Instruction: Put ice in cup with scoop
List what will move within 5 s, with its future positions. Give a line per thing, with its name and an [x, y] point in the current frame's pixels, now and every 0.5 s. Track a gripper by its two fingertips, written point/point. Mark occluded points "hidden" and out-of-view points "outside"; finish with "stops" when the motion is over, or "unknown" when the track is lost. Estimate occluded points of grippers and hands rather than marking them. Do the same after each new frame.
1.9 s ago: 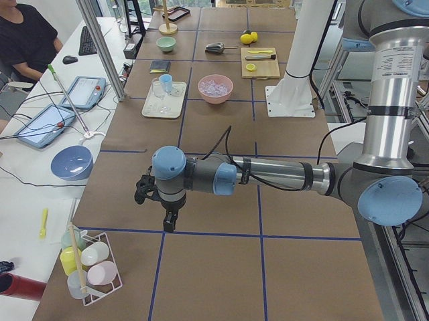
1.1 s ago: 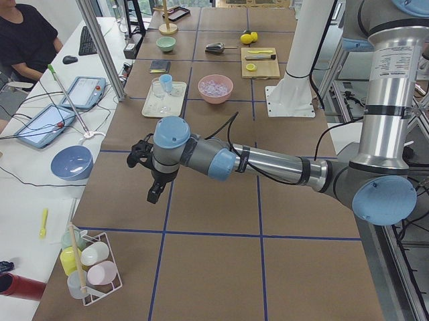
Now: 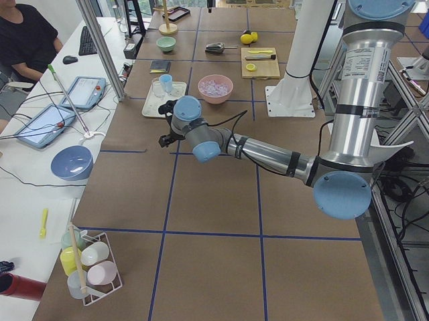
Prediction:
metal ice scoop: [217, 48] [217, 48] [217, 48] [217, 48] [217, 48] [217, 48] [215, 46] [209, 40] [202, 35] [199, 34] [197, 36]
robot's left gripper: [167, 145]/[185, 137] [173, 131]/[192, 126] [181, 127]/[199, 124] [182, 127]/[200, 123] [183, 126]/[202, 123] [184, 126]/[202, 122] [184, 125]/[202, 122] stops
robot's right gripper: [210, 14]/[209, 10] [211, 27]/[212, 23] [221, 40]/[223, 35] [230, 51]/[231, 45] [231, 54]/[233, 48] [232, 53]/[233, 50] [231, 51]/[231, 50] [223, 46]/[223, 44] [217, 42]/[217, 41] stops

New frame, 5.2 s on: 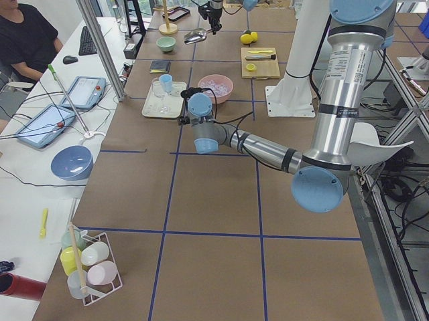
metal ice scoop: [196, 36] [198, 39] [199, 43] [202, 46] [208, 49] [210, 52] [211, 54] [211, 55] [211, 57] [210, 59] [209, 61]
robot's left gripper: [185, 123]/[204, 119] [186, 123]/[204, 119] [186, 123]/[205, 119] [194, 118]/[212, 115] [202, 108]/[218, 106] [210, 107]/[225, 106] [209, 105]/[224, 103] [205, 104]/[220, 103] [206, 103]/[221, 102] stops

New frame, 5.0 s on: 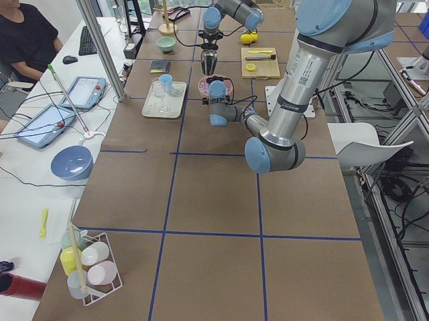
metal ice scoop: [209, 61] [210, 62] [212, 63] [213, 65] [214, 68] [215, 71] [215, 75] [215, 78] [214, 79] stops
robot's right gripper: [212, 41]/[209, 40] [212, 40]/[208, 40] [213, 39]/[210, 39] [214, 42]/[211, 42] [214, 45]/[210, 45] [215, 48]/[212, 49] [215, 52]/[212, 52] [215, 55]/[211, 56] [213, 60]/[210, 60] [211, 63]/[208, 63] [211, 65]/[208, 65]

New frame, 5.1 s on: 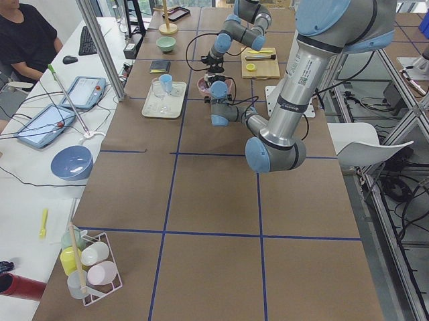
metal ice scoop: [211, 80] [210, 80] [209, 80] [208, 80] [207, 80] [207, 80] [207, 80] [205, 76] [201, 69] [194, 61] [185, 52]
robot's left gripper: [210, 101]/[225, 100] [210, 101]/[225, 100] [210, 101]/[225, 100] [210, 101]/[225, 100] [210, 101]/[225, 100] [210, 100]/[225, 99] [210, 100]/[225, 99] [209, 100]/[224, 99] [209, 101]/[224, 100] [207, 106]/[222, 105] [189, 116]/[205, 114]
robot's right gripper: [211, 65]/[208, 65] [211, 67]/[208, 67] [211, 69]/[208, 69] [211, 72]/[208, 72] [210, 73]/[207, 73] [210, 73]/[207, 73] [210, 73]/[207, 73] [210, 73]/[207, 73] [206, 68]/[203, 68] [201, 61]/[198, 61] [196, 54]/[193, 53]

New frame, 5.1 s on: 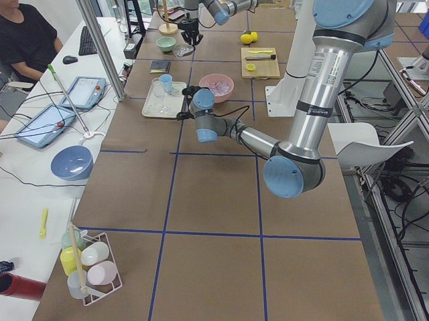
metal ice scoop: [184, 50] [180, 50] [176, 49] [174, 52] [174, 57] [174, 59] [174, 60] [174, 60] [173, 59] [172, 57] [173, 54]
robot's left gripper: [183, 118]/[200, 115] [165, 129]/[182, 124] [153, 142]/[170, 135] [153, 151]/[170, 142] [154, 159]/[170, 149] [155, 163]/[171, 153] [156, 164]/[172, 153] stops
robot's right gripper: [195, 52]/[192, 51] [194, 46]/[191, 45] [192, 44]/[190, 43] [189, 48]/[186, 47] [189, 52]/[187, 51] [189, 51]/[186, 50] [189, 52]/[186, 51] [188, 48]/[186, 46] [186, 44]/[183, 43] [184, 42]/[182, 41] [183, 37]/[180, 36]

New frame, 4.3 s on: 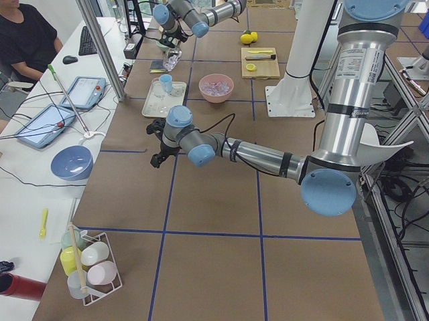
metal ice scoop: [172, 59] [173, 56] [173, 52] [173, 47] [173, 42] [173, 33] [172, 25] [179, 23] [189, 24] [199, 25] [206, 33]
robot's left gripper: [157, 166]/[173, 155] [158, 166]/[173, 156] [159, 166]/[175, 155] [159, 165]/[175, 154] [159, 164]/[175, 154] [159, 161]/[175, 151] [159, 155]/[175, 145] [158, 154]/[174, 144] [161, 168]/[175, 155] [160, 178]/[173, 163] [152, 177]/[166, 162]
robot's right gripper: [185, 43]/[182, 42] [184, 39]/[181, 39] [182, 34]/[179, 33] [182, 30]/[179, 30] [185, 27]/[182, 26] [188, 20]/[186, 19] [191, 18]/[189, 17] [201, 21]/[200, 19] [217, 21]/[217, 20] [220, 26]/[220, 25] [223, 36]/[222, 35]

